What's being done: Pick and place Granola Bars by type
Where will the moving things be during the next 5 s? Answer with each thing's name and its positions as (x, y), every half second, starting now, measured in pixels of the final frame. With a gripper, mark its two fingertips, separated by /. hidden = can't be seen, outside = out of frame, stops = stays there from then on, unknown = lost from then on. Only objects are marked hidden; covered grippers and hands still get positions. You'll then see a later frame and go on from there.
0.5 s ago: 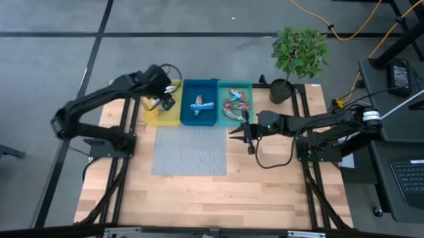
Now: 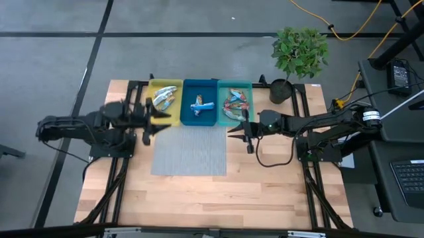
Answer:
robot's left gripper: (172, 115)/(172, 123) (170, 126)/(170, 134) (164, 125)/(163, 133) (167, 130)/(167, 138) (168, 139)/(166, 147) (168, 135)/(167, 144) stops
robot's right gripper: (228, 136)/(227, 133) (228, 136)/(228, 133) (229, 138)/(228, 134) (229, 139)/(228, 136) (229, 142)/(228, 138) (229, 142)/(228, 138) (228, 140)/(227, 137) (250, 135)/(250, 132) (274, 142)/(273, 140) (268, 142)/(268, 142) (267, 138)/(267, 137)

